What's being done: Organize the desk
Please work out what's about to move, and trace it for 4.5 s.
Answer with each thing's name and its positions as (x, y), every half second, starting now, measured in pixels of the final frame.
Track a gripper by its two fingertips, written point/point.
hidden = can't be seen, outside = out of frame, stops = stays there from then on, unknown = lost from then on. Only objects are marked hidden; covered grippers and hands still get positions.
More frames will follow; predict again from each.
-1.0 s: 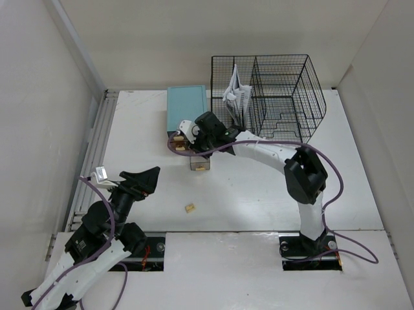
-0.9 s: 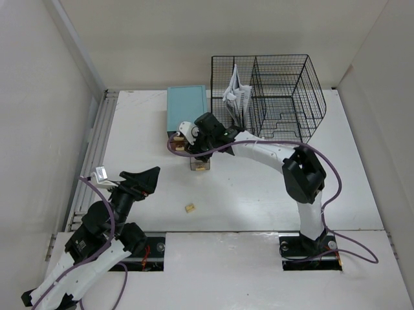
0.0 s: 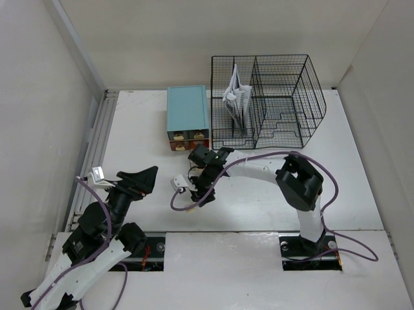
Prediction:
robot's right gripper: (199, 206)/(194, 197) (192, 205)/(189, 196) (193, 219)/(189, 210) (190, 205)/(189, 202) (193, 170)/(194, 166) (201, 160)/(203, 152) (194, 165)/(194, 165) (199, 172)/(199, 172) (201, 148)/(201, 148) (200, 161)/(201, 139)

